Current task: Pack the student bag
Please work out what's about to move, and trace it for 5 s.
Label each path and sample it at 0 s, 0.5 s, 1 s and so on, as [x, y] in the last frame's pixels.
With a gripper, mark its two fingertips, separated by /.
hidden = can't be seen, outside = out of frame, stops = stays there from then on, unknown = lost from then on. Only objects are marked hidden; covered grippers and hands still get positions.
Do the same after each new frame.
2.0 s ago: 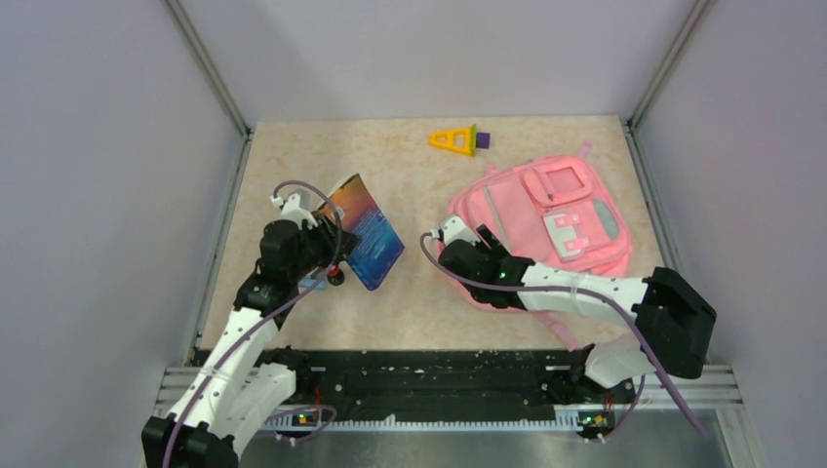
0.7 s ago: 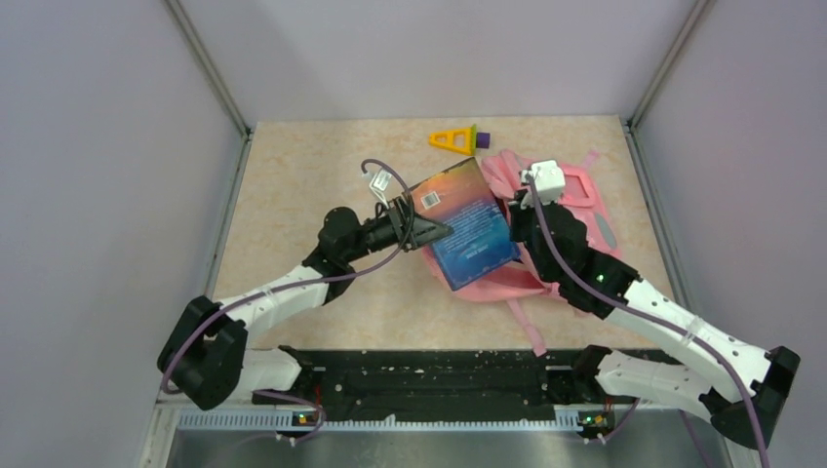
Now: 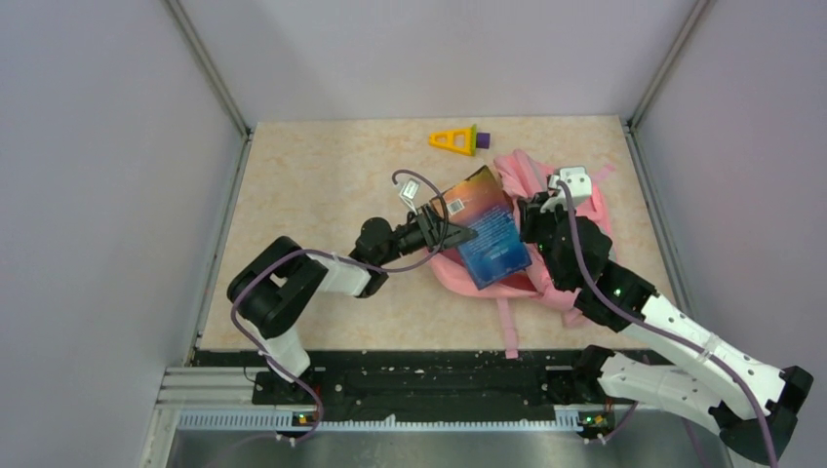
pink backpack: [526, 231] [527, 231] [525, 231] [523, 231] [523, 231] [522, 231] [519, 231] [516, 232] [514, 236] [505, 242] [492, 244]
orange and blue book: [481, 228] [481, 232] [482, 240] [491, 241] [507, 236] [513, 237] [516, 238] [516, 238] [515, 245] [505, 255] [488, 253]
robot's left gripper: [475, 232]/[477, 231] [472, 238]/[475, 236] [471, 243]/[475, 241] [491, 237]/[495, 236] [507, 227]/[512, 226] [473, 224]/[495, 228] [402, 213]/[434, 214] [399, 225]/[427, 222] [423, 235]/[423, 235] [416, 268]/[416, 268] [418, 292]/[418, 292]
robot's right gripper: [522, 197]/[523, 197] [522, 197]/[524, 197] [521, 197]/[522, 197] [504, 198]/[506, 198] [501, 198]/[502, 197] [504, 197]/[506, 197] [506, 198]/[508, 198] [503, 202]/[504, 202] [497, 207]/[498, 207] [456, 217]/[457, 217] [420, 218]/[421, 217]

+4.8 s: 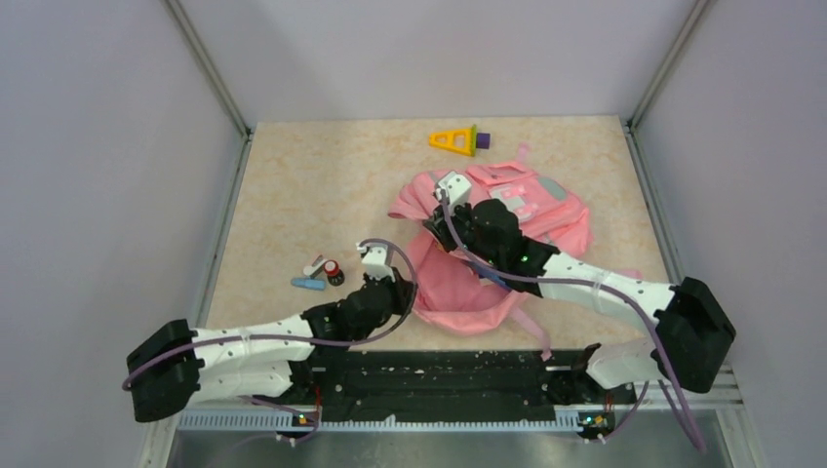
pink backpack: [491, 244] [494, 244] [500, 236] [494, 235] [483, 247] [484, 245] [482, 243] [481, 243] [479, 242] [464, 228] [453, 220]
robot's left gripper: [415, 285]/[415, 285] [426, 294]/[426, 294] [441, 256]/[441, 256] [449, 228]/[449, 228] [439, 257]/[439, 257] [412, 242]/[412, 242] [405, 240]/[405, 240] [401, 238]/[401, 238] [403, 239]/[403, 239] [407, 248]/[407, 248] [457, 271]/[457, 271]
robot's right gripper: [427, 218]/[428, 217] [438, 209]/[439, 208] [488, 206]/[528, 197] [504, 219]/[547, 217] [493, 222]/[534, 222] [557, 216]/[591, 238] [543, 263]/[566, 288] [540, 276]/[560, 301] [538, 273]/[538, 274] [525, 232]/[526, 232] [503, 187]/[504, 188]

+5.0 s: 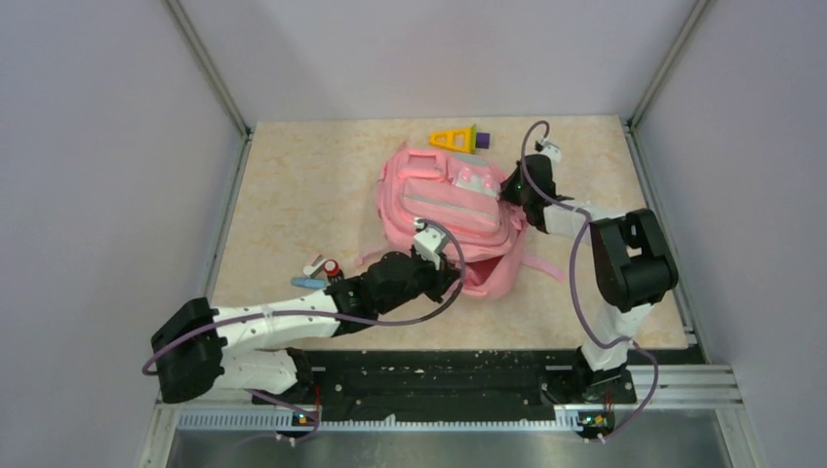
pink backpack: [452, 220] [454, 229] [456, 238] [456, 238] [457, 238] [458, 234] [456, 221] stops
robot's left gripper: [462, 272]/[462, 272] [470, 282]/[491, 307] [417, 275]/[443, 299] [380, 269]/[412, 274] [399, 281]/[423, 283] [396, 261]/[423, 271] [383, 275]/[406, 281] [397, 267]/[414, 273] [406, 263]/[417, 268] [415, 267]/[415, 267] [435, 290]/[435, 290]
robot's right gripper: [503, 186]/[504, 187] [513, 188]/[541, 196] [516, 240]/[544, 251] [506, 271]/[527, 285] [498, 269]/[510, 276] [518, 235]/[520, 236] [523, 220]/[524, 221] stops

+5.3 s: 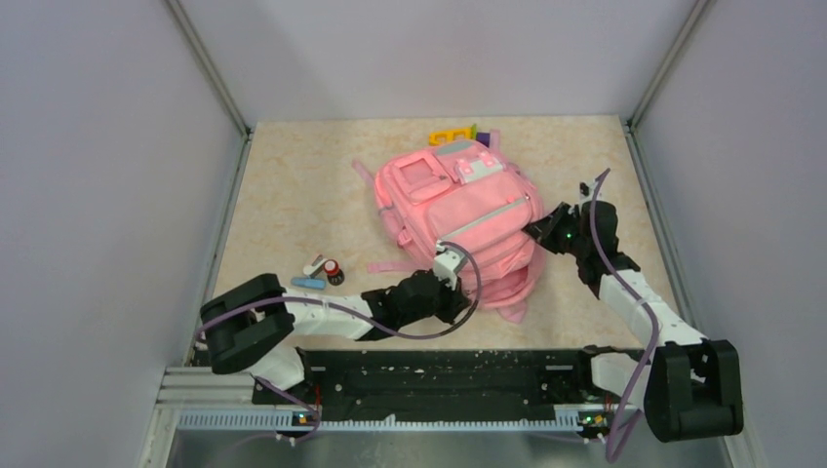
pink backpack: [460, 222] [461, 222] [462, 223] [463, 224] [463, 223] [466, 222] [466, 222] [464, 221] [463, 220] [450, 215] [436, 211]
robot's left gripper: [470, 302]/[470, 302] [487, 298]/[498, 303] [432, 288]/[456, 289] [430, 277]/[451, 273] [450, 276]/[452, 275] [450, 267]/[450, 267] [448, 267]/[448, 267] [447, 268]/[447, 268] [444, 267]/[444, 267] [413, 254]/[413, 254] [383, 242]/[383, 242]
robot's right gripper: [527, 228]/[528, 228] [531, 225]/[532, 226] [536, 218]/[568, 230] [531, 223]/[564, 232] [503, 254]/[535, 254] [477, 283]/[502, 279] [464, 299]/[482, 299] [467, 293]/[484, 294] [482, 285]/[484, 285] [480, 275]/[481, 275] [478, 280]/[479, 280]

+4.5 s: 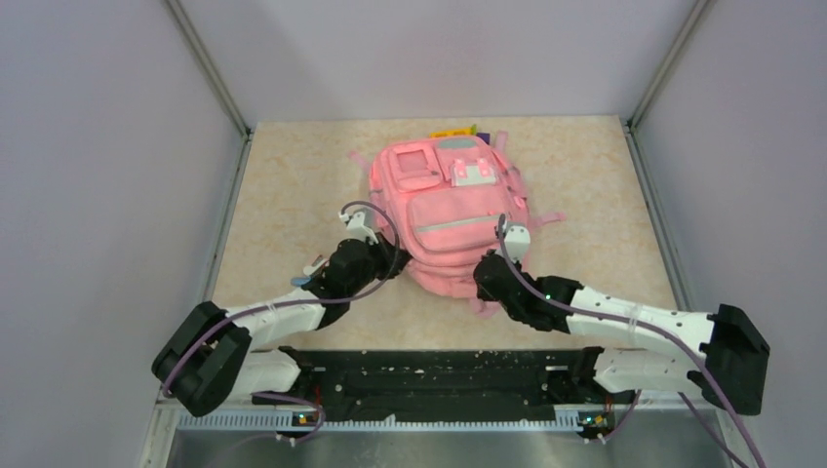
pink backpack: [448, 215] [436, 210] [432, 210] [432, 210] [432, 210] [431, 211] [424, 215] [412, 220] [409, 225] [415, 231] [415, 231]
robot's left gripper: [409, 253]/[409, 253] [382, 241]/[382, 241] [367, 220]/[397, 229] [427, 257]/[448, 282] [446, 256]/[458, 271] [448, 265]/[448, 265] [415, 269]/[415, 269] [394, 272]/[394, 272] [394, 274]/[394, 274] [452, 276]/[463, 290] [398, 234]/[427, 242]
robot's right gripper: [480, 276]/[481, 276] [477, 278]/[478, 278] [479, 274]/[480, 274] [479, 271]/[480, 271] [479, 272]/[480, 272] [488, 259]/[489, 259] [496, 250]/[497, 250] [496, 238]/[497, 238] [491, 229]/[493, 229] [503, 211]/[540, 213] [471, 230]/[503, 221]

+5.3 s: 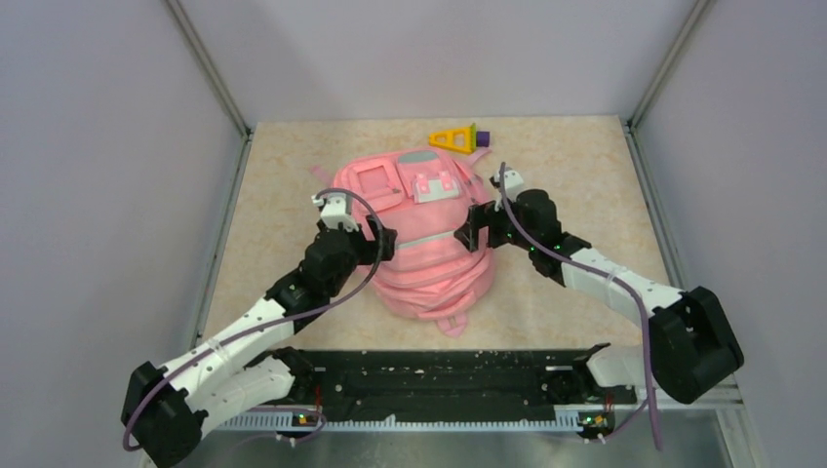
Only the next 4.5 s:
robot's left gripper: [362, 233]/[393, 231] [363, 240]/[382, 237] [373, 234]/[373, 234] [371, 232]/[371, 232] [364, 216]/[364, 216] [371, 203]/[371, 203] stops
robot's right gripper: [456, 233]/[484, 221] [446, 227]/[469, 214] [447, 228]/[464, 220] [467, 255]/[484, 245] [455, 234]/[478, 223] [439, 235]/[456, 221] [434, 235]/[452, 215] [443, 239]/[455, 224] [451, 256]/[468, 239] [454, 243]/[469, 234]

